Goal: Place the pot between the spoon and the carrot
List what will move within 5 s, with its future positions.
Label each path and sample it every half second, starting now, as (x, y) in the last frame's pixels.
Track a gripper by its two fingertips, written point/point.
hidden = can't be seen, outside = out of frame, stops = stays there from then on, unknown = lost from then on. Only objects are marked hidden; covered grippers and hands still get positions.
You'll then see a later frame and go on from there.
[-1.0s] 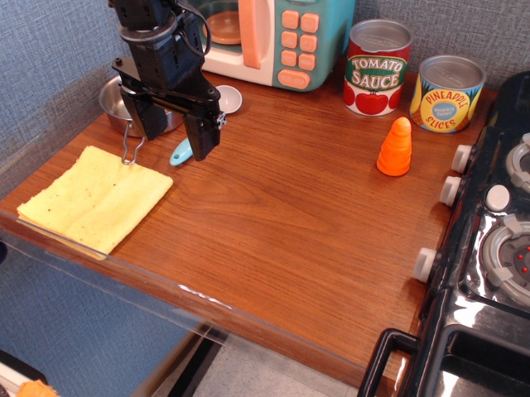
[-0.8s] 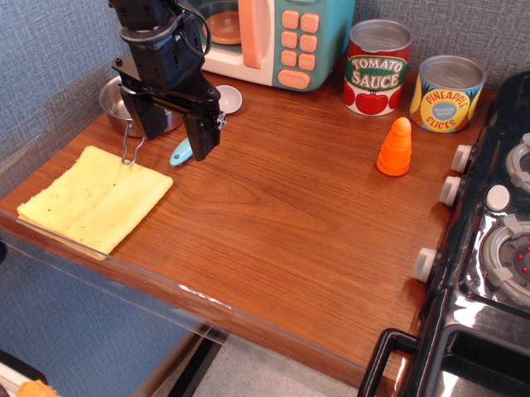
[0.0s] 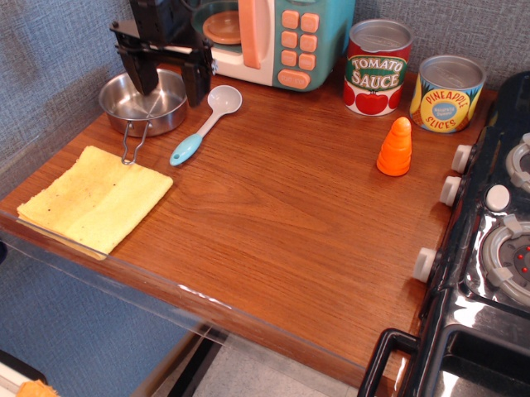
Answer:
small steel pot with wire handle: (144, 104) (142, 105) (139, 106) (139, 105) (136, 103) (121, 83) (195, 90) (235, 115) (274, 139) stops
black two-finger gripper: (147, 93)/(195, 105) (142, 93)/(187, 104) (141, 114)/(184, 123) (155, 118)/(182, 126) (170, 120)/(178, 123) (161, 96)/(169, 100) (234, 111)/(243, 115) (268, 139)/(276, 143) (301, 168)/(310, 172) (275, 128)/(304, 139) (248, 88)/(299, 105)

